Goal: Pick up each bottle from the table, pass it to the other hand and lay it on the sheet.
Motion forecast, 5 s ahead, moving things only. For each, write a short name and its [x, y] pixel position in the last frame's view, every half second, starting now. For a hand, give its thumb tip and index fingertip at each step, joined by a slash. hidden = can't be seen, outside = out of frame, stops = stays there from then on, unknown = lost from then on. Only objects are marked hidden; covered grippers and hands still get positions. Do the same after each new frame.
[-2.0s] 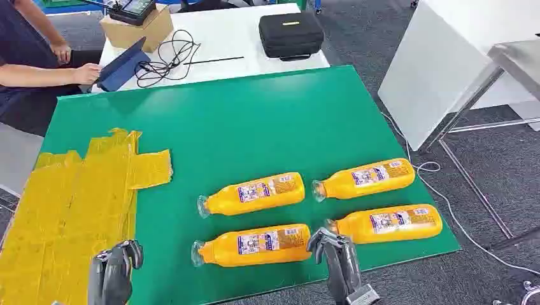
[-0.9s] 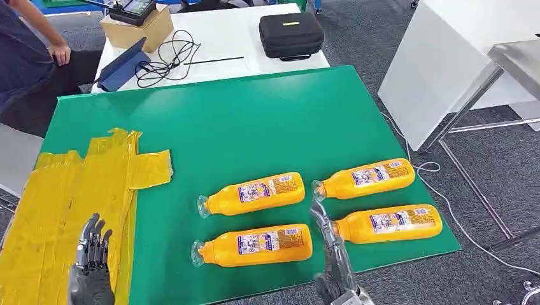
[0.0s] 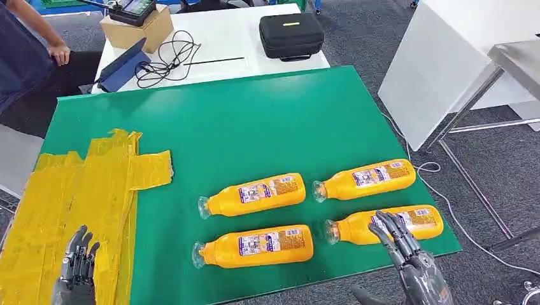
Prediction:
left robot hand: [87, 265]/[84, 226] [87, 265]/[86, 225] [84, 259]/[83, 217] [91, 255]/[89, 209] [100, 250]/[101, 202] [106, 249]/[107, 201] [111, 247]/[114, 200] [111, 249]/[112, 202] [113, 247]/[116, 201] [110, 249]/[112, 202] [106, 252]/[104, 203]
right robot hand: [354, 291]/[370, 226] [388, 276]/[391, 212] [439, 271]/[438, 202] [428, 259]/[433, 201] [416, 252]/[418, 201] [425, 250]/[430, 200] [435, 249]/[442, 199] [418, 237]/[425, 191] [407, 232]/[412, 192] [403, 234]/[406, 197] [401, 238]/[401, 203]
human hand on the left: outside [44, 19]/[55, 12] [61, 108]/[66, 116] [62, 108]/[67, 117] [63, 108]/[68, 116] [64, 105]/[70, 113] [65, 102]/[73, 110] [71, 97]/[80, 104] [69, 99]/[77, 106] [66, 102]/[74, 109] [64, 104]/[72, 112]

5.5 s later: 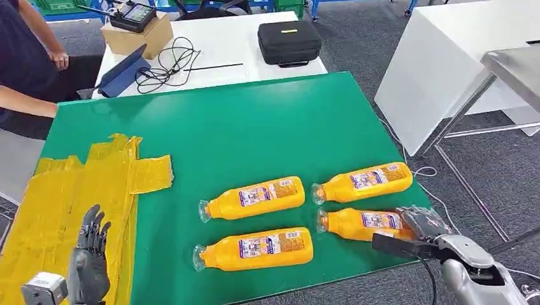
orange detergent bottle: [377, 225] [437, 227] [412, 207] [341, 156] [267, 121] [177, 159] [130, 191] [121, 201] [118, 213] stops
left robot hand: [101, 254]/[97, 205] [98, 255]/[82, 207] [101, 259]/[91, 221] [114, 241]/[116, 199] [129, 225]/[137, 182] [132, 221]/[136, 181] [131, 218]/[126, 168] [127, 219]/[128, 172] [122, 225]/[124, 184] [122, 226]/[132, 189] [124, 223]/[133, 186]
right robot hand: [398, 241]/[397, 210] [468, 253]/[439, 198] [439, 233]/[420, 173] [353, 187]/[360, 137] [272, 159]/[292, 118] [211, 187]/[217, 147] [178, 213]/[175, 172] [171, 222]/[167, 181] [172, 233]/[165, 186] [177, 233]/[165, 183] [180, 232]/[166, 180]
human hand on the left: [62, 107]/[69, 115] [76, 97]/[84, 103] [78, 96]/[84, 103] [66, 106]/[72, 114] [59, 113]/[65, 122] [60, 109]/[67, 117] [62, 103]/[69, 110] [67, 98]/[75, 105] [68, 97]/[77, 104] [64, 99]/[72, 107] [61, 105]/[67, 114]

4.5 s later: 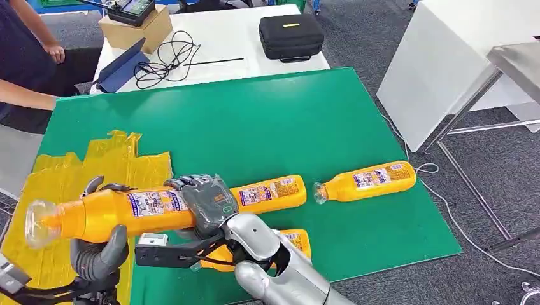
orange detergent bottle: [118, 214] [120, 212] [102, 211] [82, 214] [61, 217] [40, 220] [80, 217] [96, 217] [101, 206] [103, 206] [111, 210]
left robot hand: [122, 226]/[132, 189] [124, 223]/[133, 186] [106, 219]/[106, 185] [101, 226]/[99, 187] [95, 233]/[92, 189] [89, 240]/[84, 190] [122, 232]/[121, 190] [132, 228]/[133, 190] [132, 215]/[127, 173] [133, 216]/[130, 174] [118, 198]/[117, 163]
right robot hand: [177, 233]/[165, 183] [180, 232]/[166, 180] [201, 223]/[200, 165] [231, 217]/[228, 160] [262, 211]/[256, 155] [293, 205]/[284, 150] [278, 194]/[265, 142] [265, 191]/[251, 142] [250, 190]/[239, 145] [251, 201]/[240, 158] [250, 230]/[251, 174]
human hand on the right: [50, 55]/[62, 62] [50, 56]/[64, 64] [50, 56]/[65, 64] [50, 56]/[66, 64] [51, 56]/[66, 64] [51, 56]/[67, 64] [51, 56]/[67, 64] [52, 56]/[67, 64] [55, 58]/[70, 66] [58, 60]/[73, 67] [54, 58]/[68, 66]

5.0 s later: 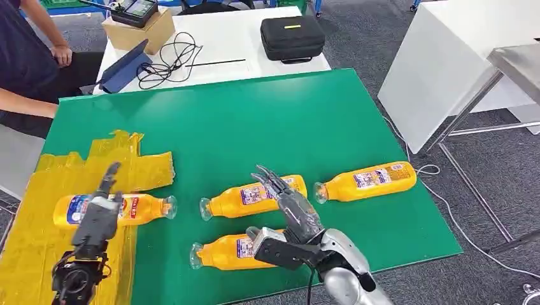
orange detergent bottle: [111, 210] [112, 207] [112, 207] [105, 205] [78, 183] [57, 143] [45, 86] [85, 76] stops
orange detergent bottle: [255, 249] [255, 249] [255, 249] [255, 249] [254, 251] [250, 242] [224, 229] [240, 194] [219, 156] [162, 145] [103, 179]
left robot hand: [118, 198]/[117, 163] [7, 236]/[17, 171] [0, 244]/[2, 174] [0, 262]/[3, 187] [0, 265]/[2, 190] [1, 270]/[6, 199] [7, 265]/[37, 196] [57, 238]/[93, 193] [123, 215]/[130, 176] [132, 192]/[136, 163] [127, 189]/[124, 147]
right robot hand: [250, 230]/[251, 174] [246, 280]/[245, 218] [262, 284]/[249, 227] [275, 278]/[265, 226] [276, 273]/[275, 226] [271, 267]/[272, 223] [253, 262]/[250, 206] [263, 227]/[268, 175] [251, 194]/[253, 145] [205, 178]/[205, 132] [168, 208]/[157, 155]
human hand on the left: [63, 108]/[69, 116] [62, 106]/[69, 114] [71, 93]/[85, 106] [102, 182]/[92, 193] [72, 163]/[65, 176] [50, 126]/[48, 152] [52, 94]/[67, 112] [78, 85]/[89, 99] [56, 107]/[52, 116] [55, 114]/[54, 129] [55, 115]/[53, 132]

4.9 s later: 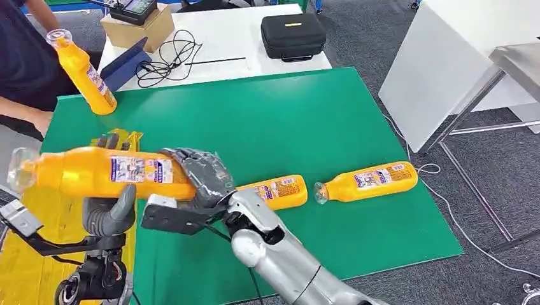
orange detergent bottle: [108, 174] [84, 200] [78, 206] [73, 208] [63, 211] [49, 219] [86, 217] [110, 211] [122, 201] [126, 198] [126, 198]
left robot hand: [132, 185]/[127, 142] [111, 202]/[116, 164] [98, 206]/[111, 178] [91, 205]/[90, 180] [91, 205]/[76, 185] [66, 243]/[49, 195] [109, 234]/[100, 192] [134, 224]/[129, 184] [140, 214]/[138, 174] [114, 208]/[120, 166] [67, 205]/[84, 160]
right robot hand: [170, 202]/[161, 150] [156, 229]/[138, 174] [148, 236]/[132, 179] [158, 240]/[156, 175] [172, 226]/[185, 159] [239, 215]/[245, 151] [244, 215]/[249, 153] [245, 215]/[248, 154] [249, 207]/[255, 151] [256, 205]/[263, 154] [261, 207]/[271, 162]
human hand on the left: [55, 115]/[53, 132] [55, 115]/[53, 132] [54, 116]/[53, 133] [54, 116]/[53, 133] [54, 116]/[53, 133] [55, 116]/[53, 133] [55, 116]/[53, 133] [55, 117]/[53, 134] [55, 117]/[54, 134] [66, 131]/[63, 147] [83, 155]/[77, 169]

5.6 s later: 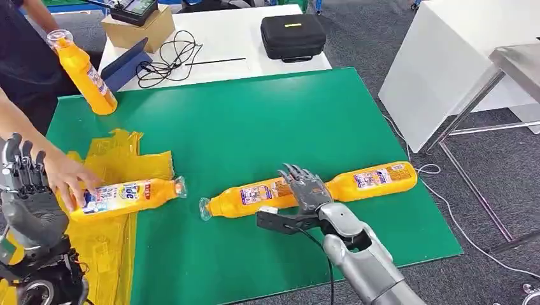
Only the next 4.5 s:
orange detergent bottle: [125, 199] [84, 189] [61, 148] [65, 124] [68, 100] [71, 96] stops
orange detergent bottle: [256, 195] [254, 195] [253, 195] [244, 190] [235, 186] [218, 187] [187, 178] [149, 196] [135, 206] [128, 212]
left robot hand: [10, 201]/[41, 152] [2, 211]/[24, 151] [3, 212]/[26, 147] [32, 214]/[52, 159] [62, 216]/[78, 171] [103, 227]/[102, 184] [119, 231]/[113, 188] [128, 227]/[111, 175] [122, 225]/[106, 177] [113, 224]/[102, 183]
right robot hand: [268, 211]/[279, 171] [257, 206]/[256, 171] [257, 206]/[256, 177] [255, 209]/[254, 173] [254, 213]/[252, 169] [238, 216]/[237, 166] [211, 207]/[210, 158] [184, 222]/[178, 171] [176, 232]/[165, 180] [173, 238]/[159, 185]
human hand on the left: [103, 183]/[94, 195] [68, 163]/[56, 178] [46, 126]/[37, 154] [58, 119]/[59, 143] [69, 113]/[80, 133] [63, 117]/[72, 135] [58, 113]/[58, 132] stops

